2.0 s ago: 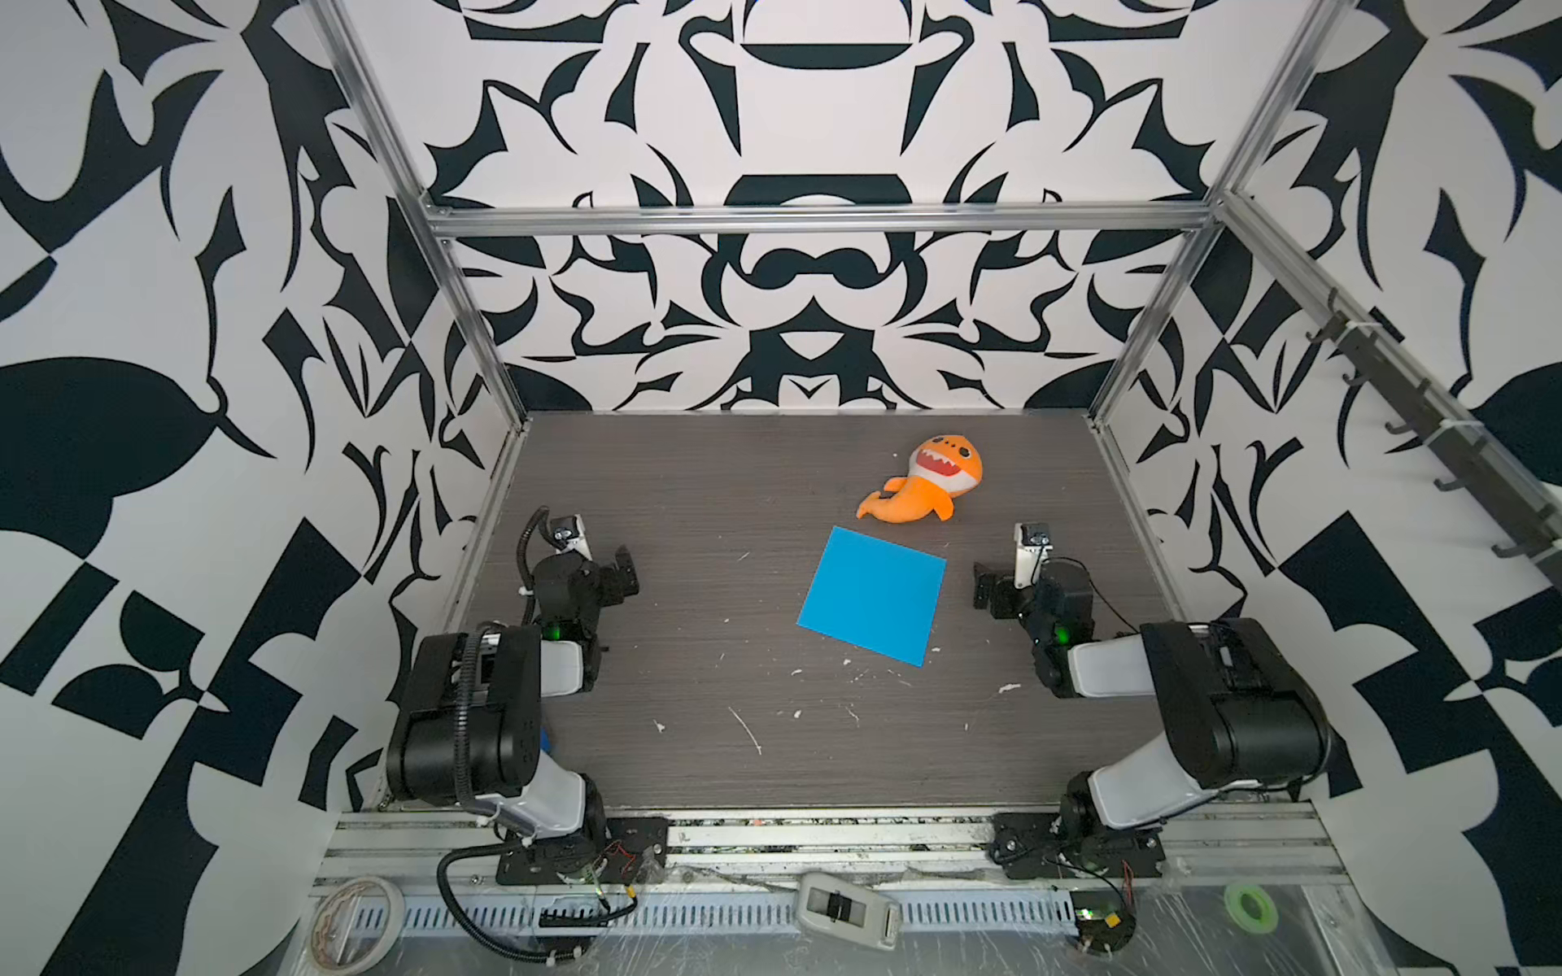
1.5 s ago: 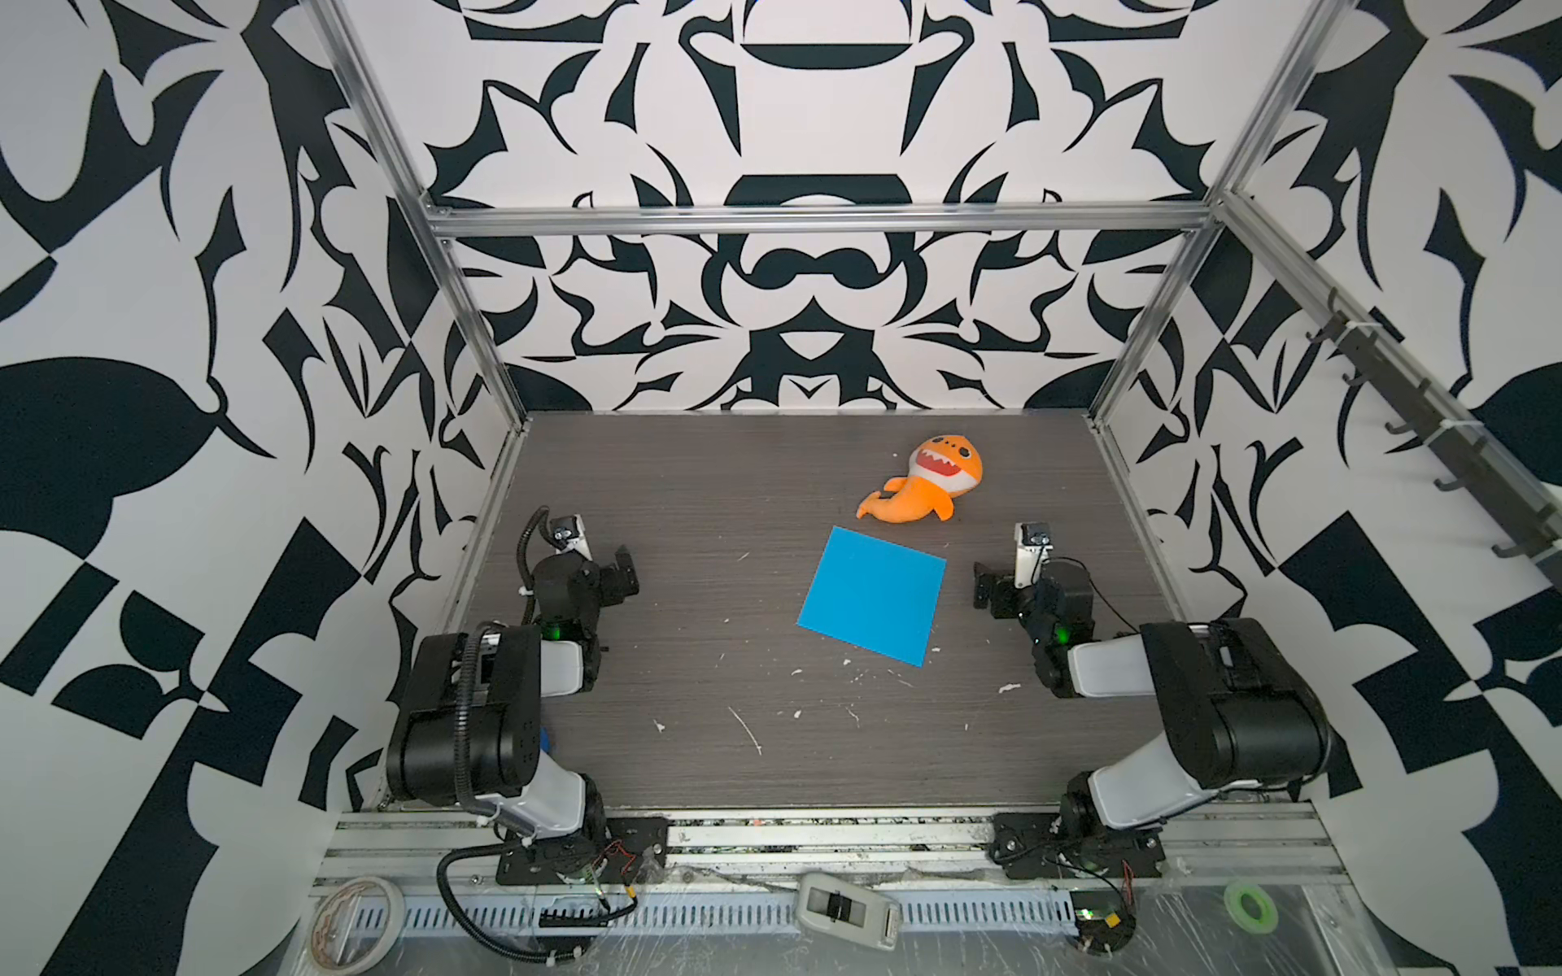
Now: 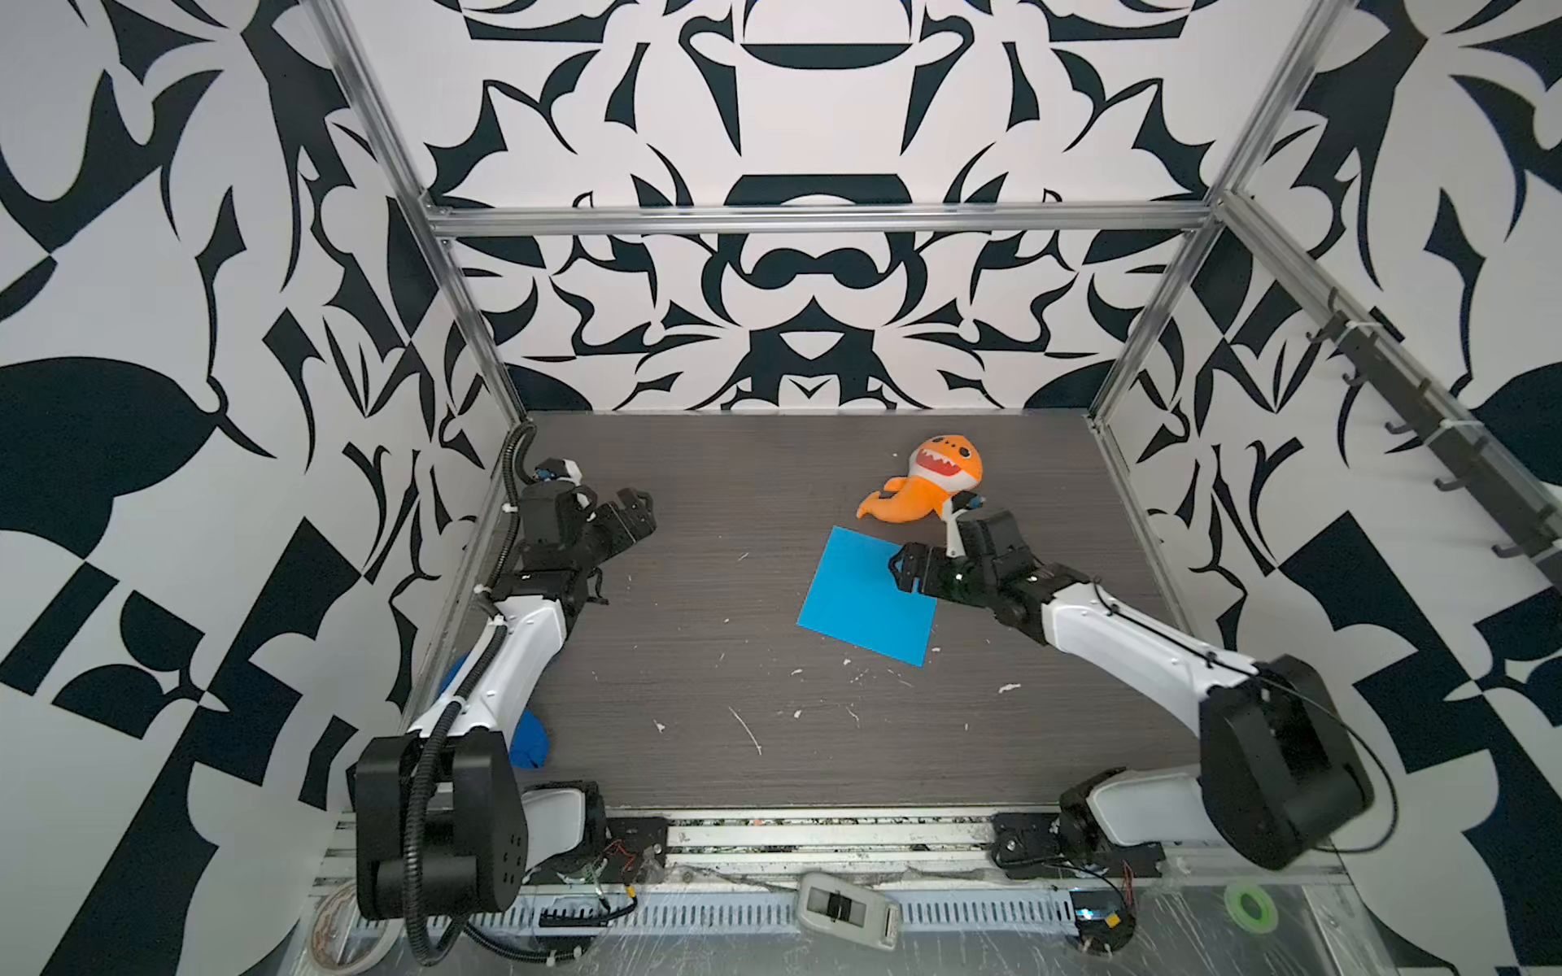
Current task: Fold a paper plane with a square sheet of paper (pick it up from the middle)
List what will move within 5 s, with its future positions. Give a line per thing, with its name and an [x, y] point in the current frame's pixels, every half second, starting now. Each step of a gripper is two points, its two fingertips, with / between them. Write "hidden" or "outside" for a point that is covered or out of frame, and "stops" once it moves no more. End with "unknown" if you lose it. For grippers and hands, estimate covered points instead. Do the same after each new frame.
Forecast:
blue paper sheet: [871, 595] [871, 595] [849, 595] [764, 649] [764, 649] [764, 649] [764, 649] [764, 649] [760, 647] [796, 602] [807, 606]
robot's left gripper: [600, 525]/[648, 497] [644, 553]/[688, 525] [645, 563]/[690, 534] [644, 586]/[692, 555] [719, 621]/[780, 617] [741, 633]/[795, 642] [744, 638]/[791, 646] [746, 643]/[791, 650] [752, 641]/[784, 645] [786, 606]/[798, 605] [797, 605]/[811, 599]
robot's right gripper: [896, 560]/[945, 571] [861, 550]/[904, 563] [835, 560]/[875, 569] [758, 598]/[797, 608] [882, 552]/[933, 573] [896, 577]/[948, 594] [897, 581]/[948, 598] [898, 578]/[948, 596] [899, 578]/[947, 596] [900, 576]/[948, 595] [882, 584]/[922, 597]

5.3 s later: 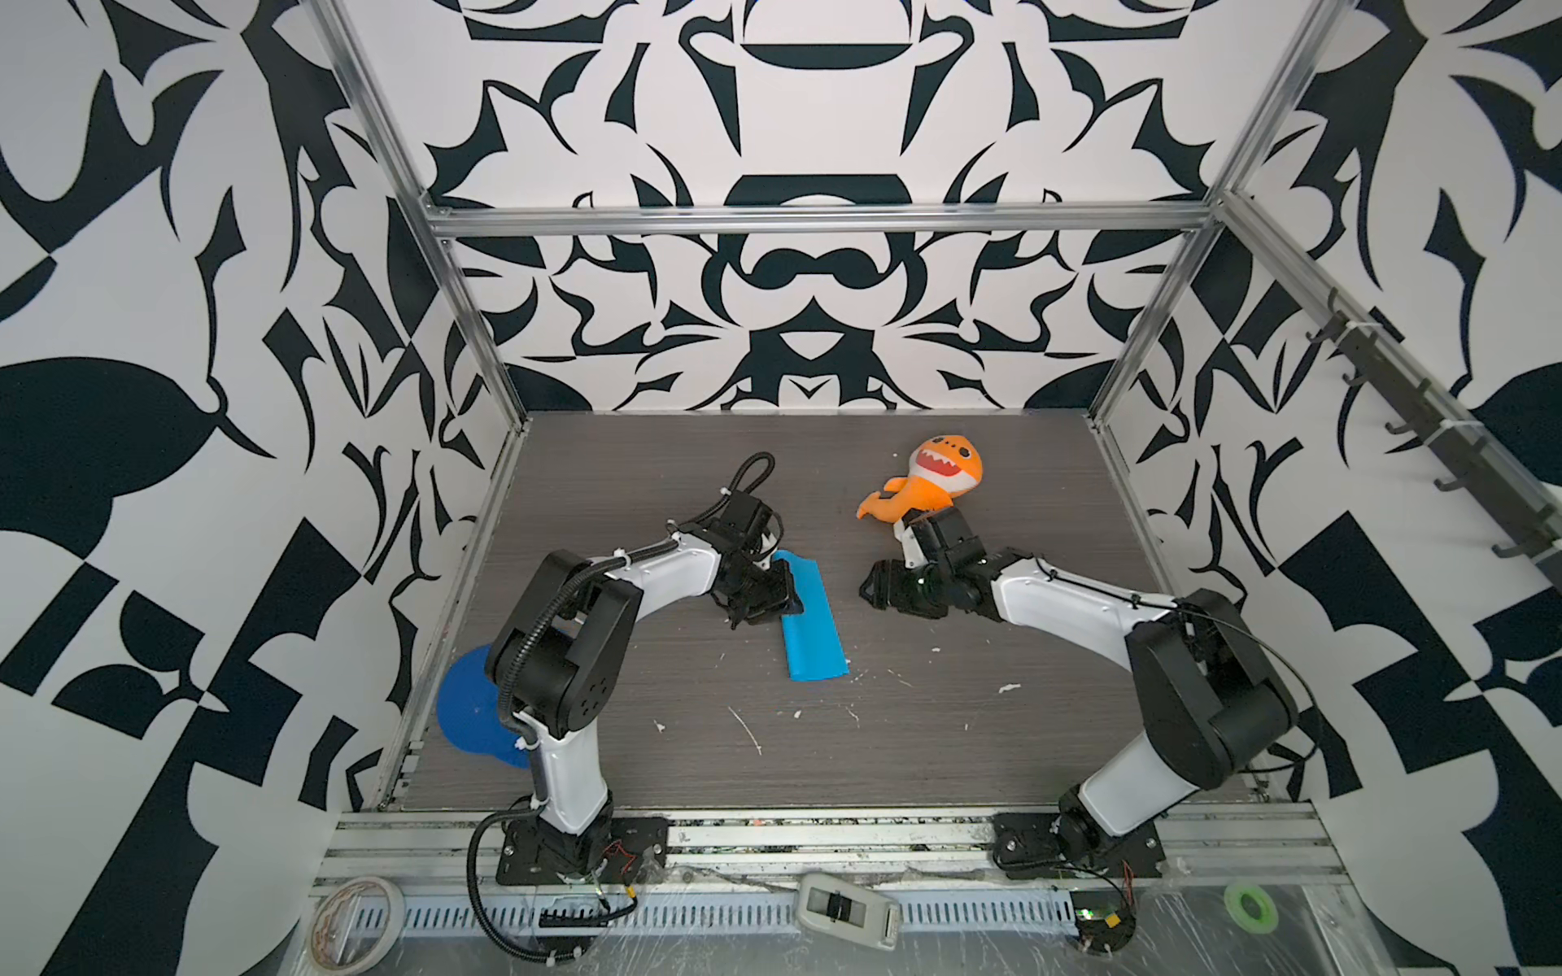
robot's right gripper: [861, 592]/[893, 599] [829, 600]/[844, 601] [815, 618]/[822, 618] [816, 617]/[822, 618] [814, 616]/[821, 617] [834, 591]/[846, 593] [861, 601]/[873, 604] stops

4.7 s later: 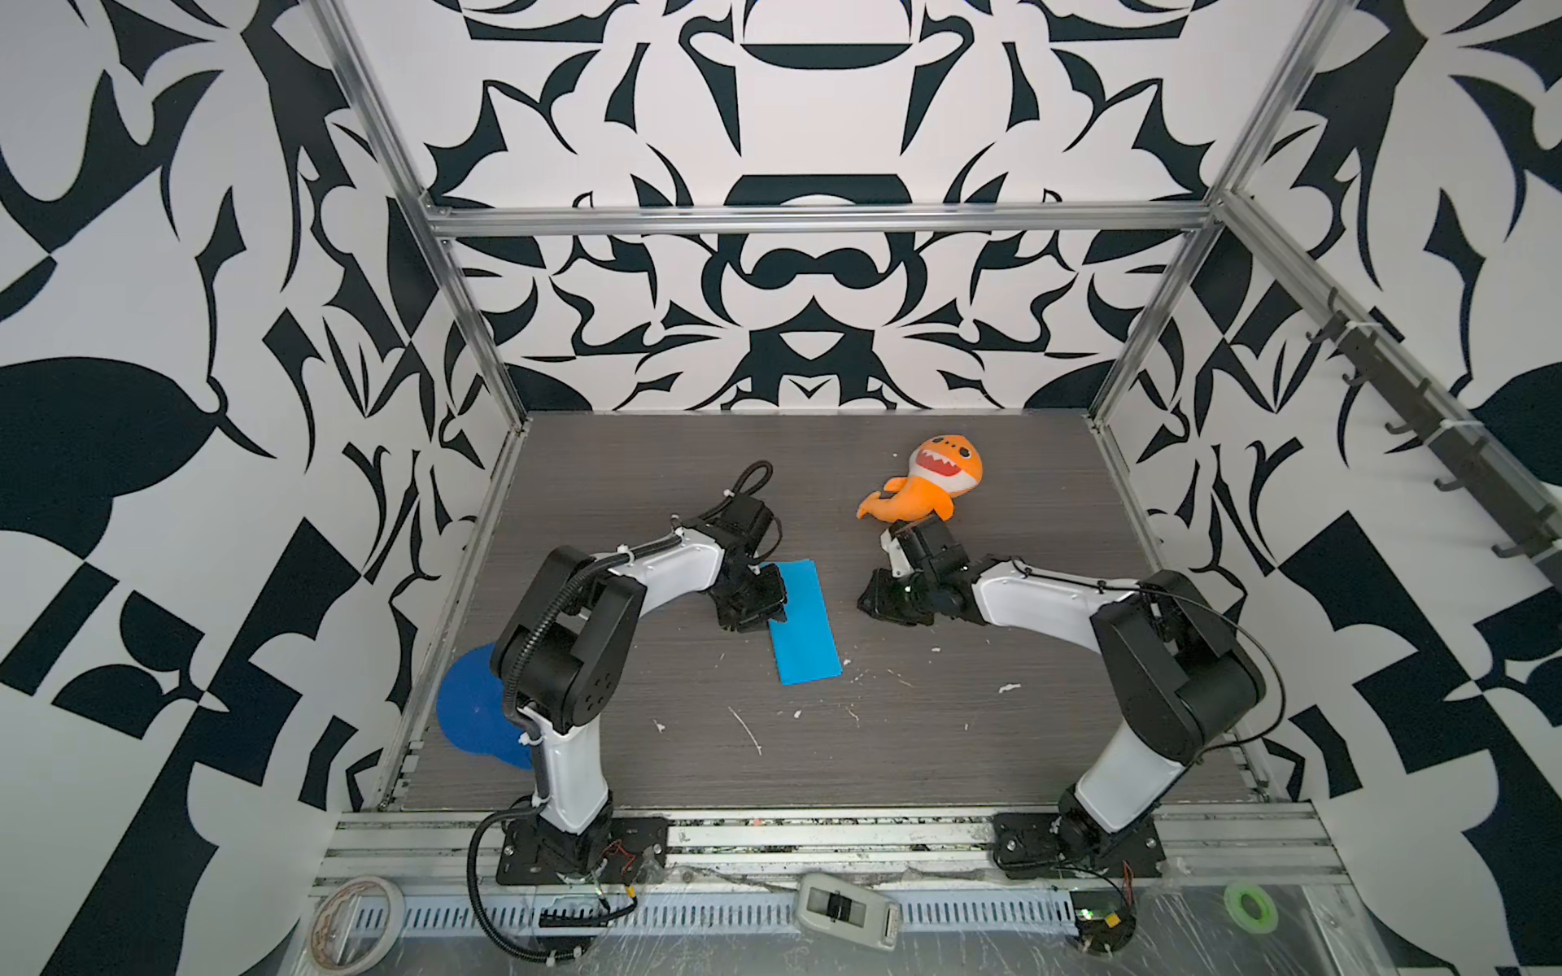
robot's right gripper: [858, 605]/[870, 607] [857, 605]/[870, 608] [856, 607]/[869, 610] [850, 607]/[862, 610] [829, 617]/[840, 619] [817, 614]/[826, 616] [813, 611]/[822, 613] [820, 588]/[829, 590] [816, 596]/[822, 598] [811, 610]/[816, 612] [813, 612]/[817, 613]

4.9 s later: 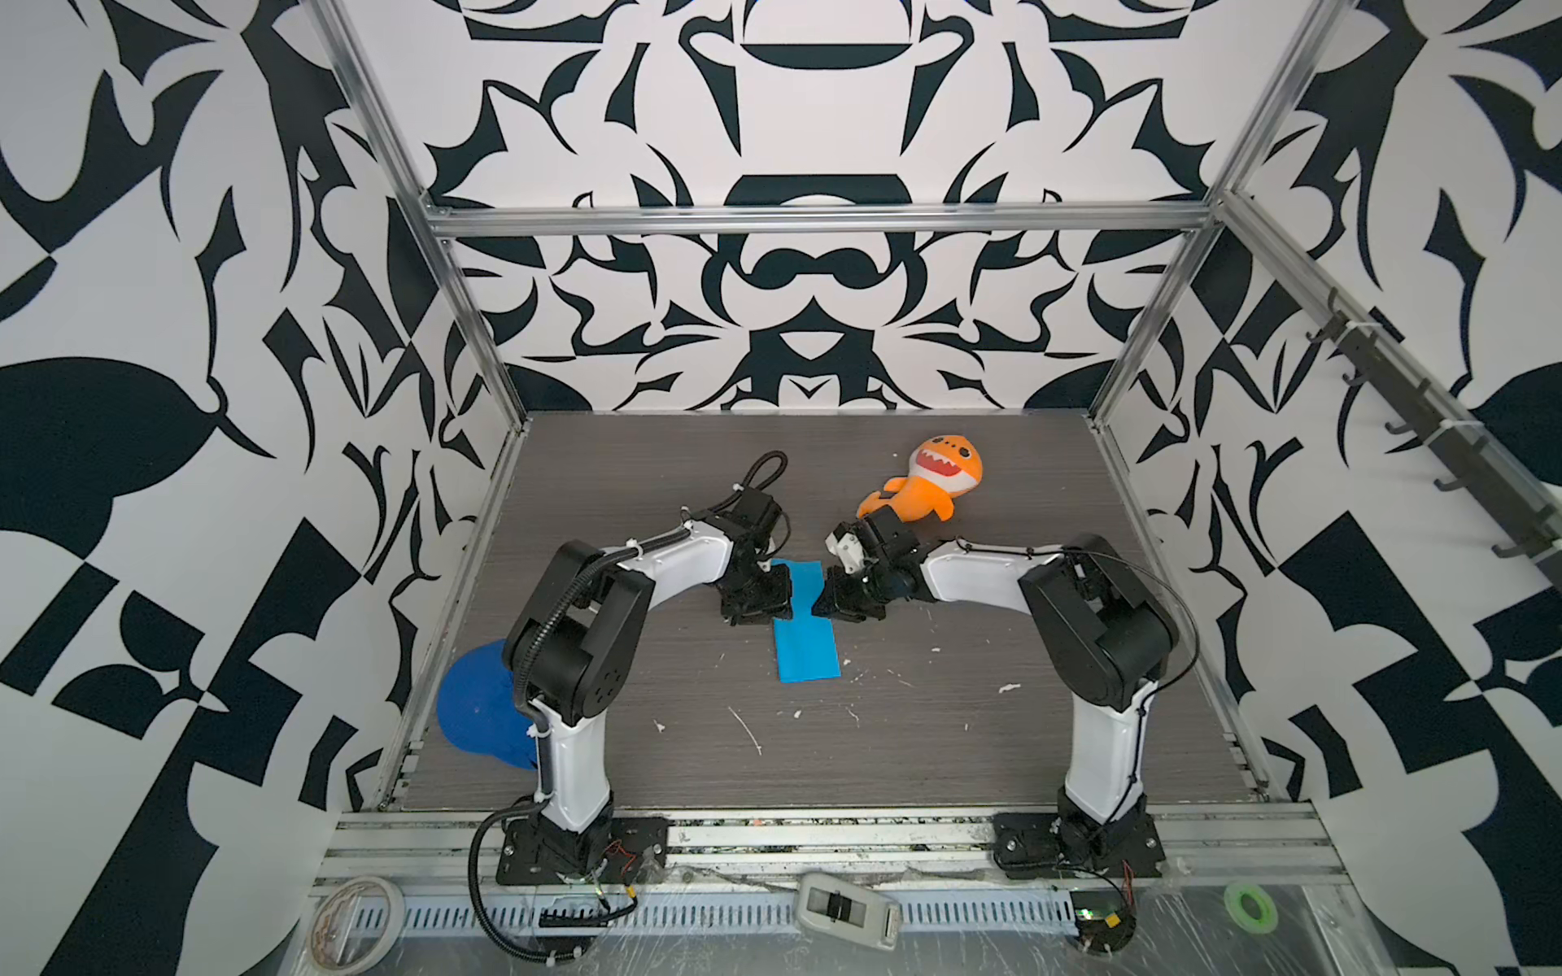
robot's left gripper: [769, 619]/[789, 615] [786, 605]/[794, 601] [788, 622]/[789, 622] [774, 628]/[776, 628] [769, 626]/[771, 625] [777, 644]/[779, 643] [767, 650]/[771, 649] [779, 658]/[783, 657] [773, 663]/[777, 661] [776, 675]/[779, 673] [779, 607]/[782, 606]

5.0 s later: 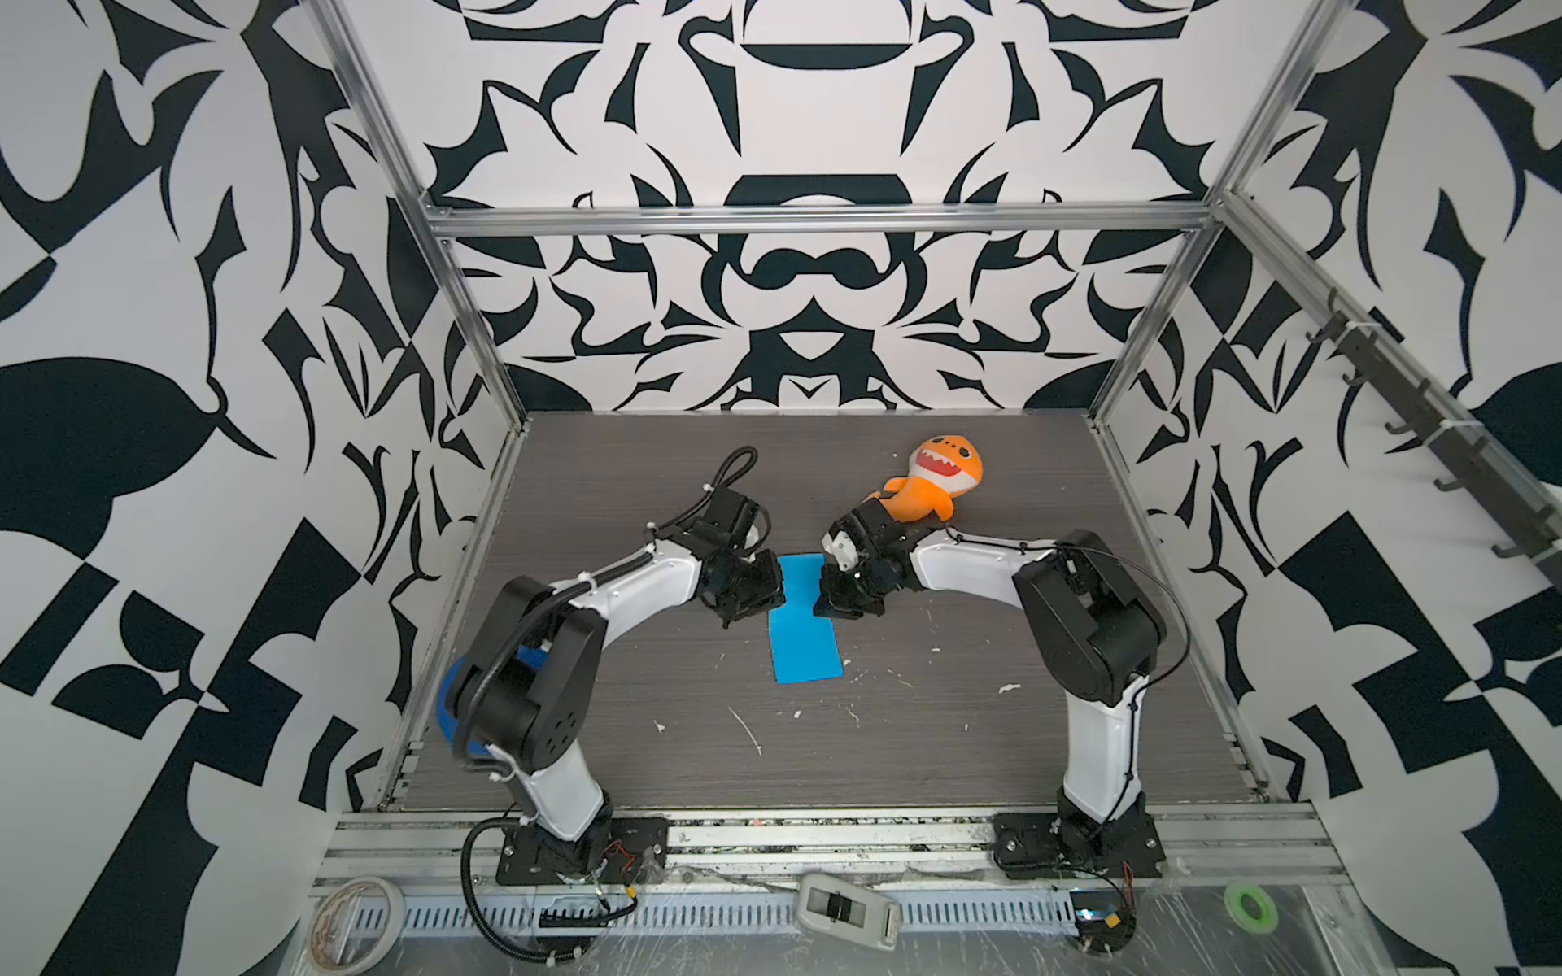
robot's left gripper: [781, 603]/[785, 602] [778, 611]/[781, 610] [752, 606]/[755, 605] [778, 597]/[781, 596] [753, 587]/[756, 586] [778, 578]/[781, 577] [752, 580]/[755, 578] [746, 565]/[751, 562] [758, 590]/[761, 588] stops
robot's right gripper: [817, 613]/[818, 613] [817, 614]/[818, 614] [817, 614]/[818, 614] [817, 615]/[818, 615] [817, 615]/[817, 615] [817, 615]/[817, 615] [816, 615]/[817, 615] [803, 596]/[804, 596] [793, 588]/[794, 588] [790, 583]/[792, 582] [763, 625]/[763, 625]

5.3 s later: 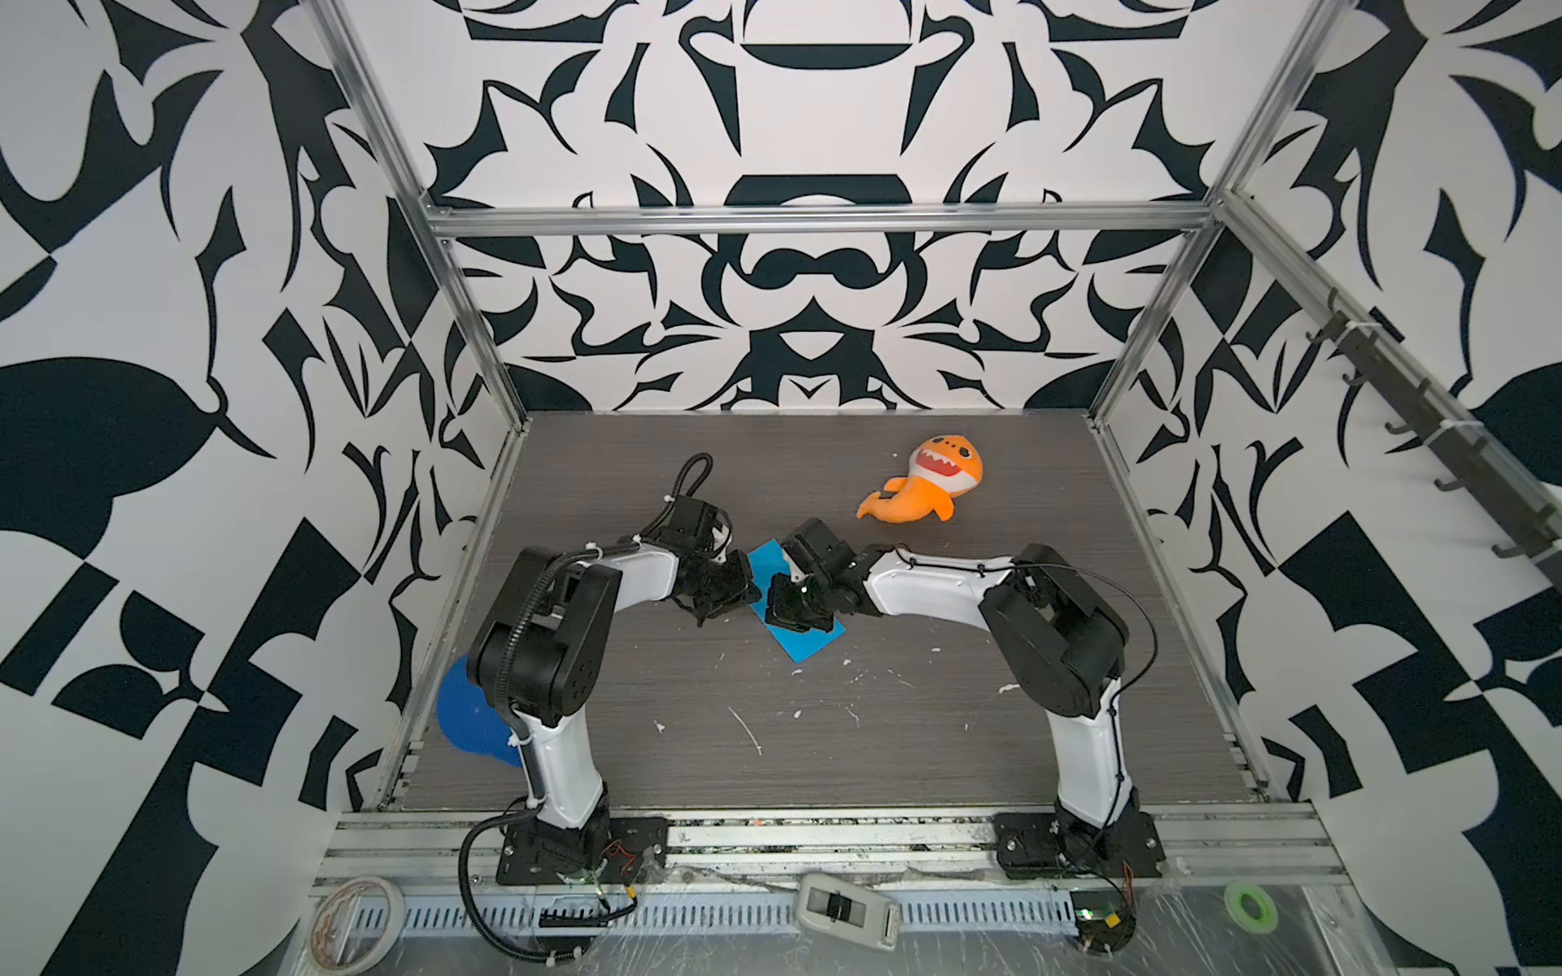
robot's left gripper: [759, 597]/[761, 596] [760, 597]/[761, 596] [760, 597]/[761, 596] [760, 598]/[763, 596] [759, 595]/[764, 592] [764, 611]/[770, 610] [757, 615]/[761, 615] [740, 603]/[745, 603] [720, 592]/[725, 592] [697, 591]/[726, 578] [680, 617]/[728, 589]
robot's right gripper: [766, 619]/[766, 619] [769, 627]/[769, 627] [790, 660]/[790, 660] [792, 649]/[792, 649] [779, 642]/[779, 642] [798, 658]/[798, 658] [801, 660]/[801, 660] [801, 660]/[801, 660] [801, 659]/[801, 659] [781, 616]/[791, 617] [760, 595]/[771, 594]

